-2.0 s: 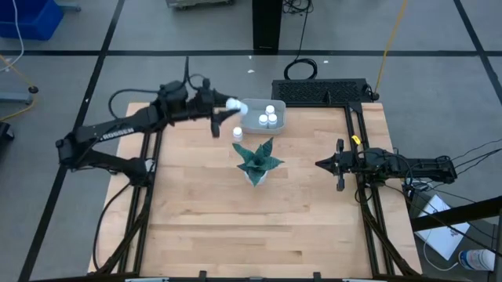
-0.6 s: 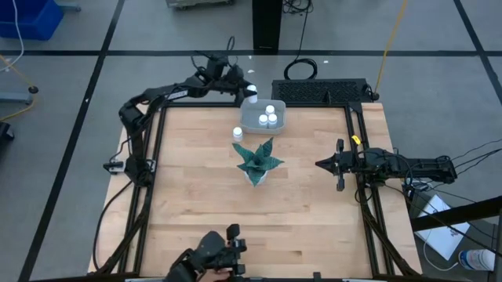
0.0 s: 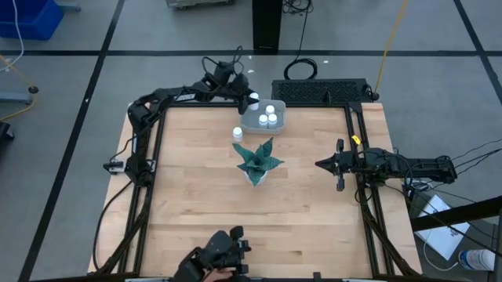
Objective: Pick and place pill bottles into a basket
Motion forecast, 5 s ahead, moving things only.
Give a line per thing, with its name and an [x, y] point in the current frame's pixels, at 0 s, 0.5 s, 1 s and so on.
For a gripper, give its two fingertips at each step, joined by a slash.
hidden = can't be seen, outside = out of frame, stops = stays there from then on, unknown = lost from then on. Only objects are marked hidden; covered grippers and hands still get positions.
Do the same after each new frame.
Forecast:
white pill bottle: [253, 102] [252, 106] [250, 113] [250, 119] [254, 121] stops
robot's left gripper: [256, 95]/[258, 101] [255, 100]/[257, 106] [253, 103]/[255, 109] [254, 102]/[255, 107] [247, 95]/[249, 100] [234, 91]/[236, 95] [242, 91]/[243, 96] [249, 73]/[249, 79] [252, 74]/[253, 76] [261, 78]/[261, 80] [256, 74]/[255, 75]
robot's right gripper: [316, 164]/[316, 163] [316, 164]/[316, 163] [316, 164]/[316, 163] [316, 164]/[316, 163] [316, 164]/[316, 163] [316, 164]/[316, 163] [316, 164]/[316, 163] [322, 146]/[322, 145] [358, 126]/[358, 125] [333, 134]/[333, 134] [308, 127]/[309, 125]

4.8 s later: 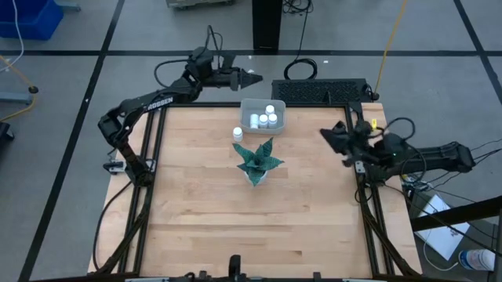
robot's left gripper: [261, 77]/[261, 78] [241, 95]/[242, 97] [218, 139]/[218, 143] [204, 137]/[205, 143] [205, 142]/[206, 148] [205, 144]/[206, 149] stops
robot's right gripper: [322, 130]/[322, 130] [301, 107]/[303, 103] [282, 119]/[284, 116] [274, 103]/[276, 98] [248, 96]/[253, 93] [245, 106]/[251, 105] [231, 101]/[235, 101] [237, 115]/[244, 115] [242, 117]/[251, 118] [246, 127]/[256, 127] [249, 125]/[259, 125]

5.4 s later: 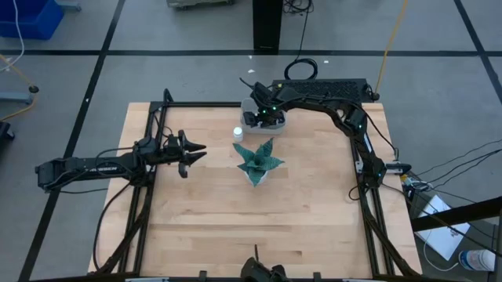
white pill bottle: hidden hidden hidden hidden hidden hidden hidden [249, 120] [249, 119] [247, 119] [247, 108]
robot's right gripper: [250, 126]/[260, 126] [251, 125]/[260, 124] [251, 125]/[261, 124] [254, 126]/[259, 125] [252, 123]/[255, 122] [249, 124]/[255, 123] [248, 126]/[258, 126] [250, 126]/[258, 125] [248, 127]/[255, 124] [248, 127]/[253, 124] [248, 116]/[252, 113]

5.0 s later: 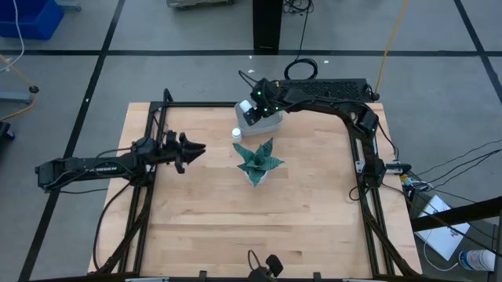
white pill bottle: [247, 108] [246, 109] [250, 136] [253, 155] [253, 158] [253, 162] [252, 165] [251, 164] [249, 163] [248, 160] [248, 146]
robot's left gripper: [206, 146]/[206, 150] [197, 127]/[197, 128] [202, 128]/[201, 126] [224, 144]/[223, 143] [245, 151]/[245, 152] [243, 158]/[246, 159] [242, 159]/[245, 160] [244, 160]/[246, 161] [243, 162]/[245, 164] [244, 160]/[244, 161] [246, 146]/[245, 147]
robot's right gripper: [248, 116]/[252, 113] [249, 109]/[254, 106] [259, 147]/[261, 141] [256, 162]/[256, 155] [258, 164]/[259, 158] [261, 171]/[261, 164] [261, 171]/[261, 164] [256, 171]/[256, 164] [253, 169]/[253, 163] [252, 169]/[253, 161] [264, 154]/[266, 145]

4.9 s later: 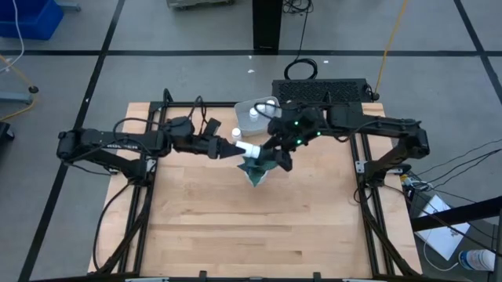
white pill bottle: [248, 150] [247, 132] [245, 121] stops
robot's left gripper: [245, 150]/[245, 151] [245, 132]/[245, 134] [243, 120]/[243, 123] stops
robot's right gripper: [262, 159]/[263, 149] [260, 130]/[262, 123] [270, 112]/[270, 110] [284, 113]/[277, 118] [279, 115]/[272, 120] [269, 114]/[262, 120] [259, 121]/[254, 125] [259, 120]/[256, 125] [255, 116]/[252, 121] stops

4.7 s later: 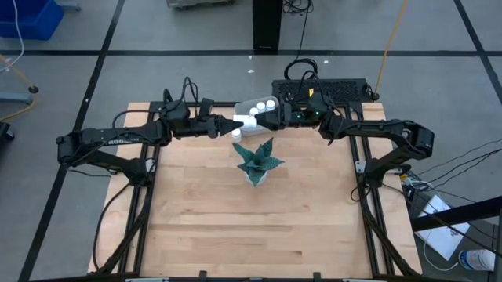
white pill bottle: [246, 121] [245, 121] [245, 120] [246, 113] [260, 103] [264, 99] [267, 110] [269, 117] stops
robot's left gripper: [243, 122]/[243, 123] [242, 120]/[243, 121] [242, 120]/[243, 121] [240, 113]/[241, 114] [214, 111]/[218, 113] [202, 121]/[208, 123] [202, 120]/[207, 122] [203, 120]/[207, 122] [203, 120]/[207, 122] [203, 120]/[207, 122] [200, 116]/[206, 118]
robot's right gripper: [256, 114]/[253, 119] [255, 116]/[252, 120] [253, 119]/[251, 121] [254, 112]/[252, 114] [266, 103]/[267, 103] [268, 96]/[273, 93] [271, 108]/[276, 104] [270, 116]/[274, 111] [269, 117]/[273, 112] [267, 116]/[274, 108] [265, 101]/[267, 99]

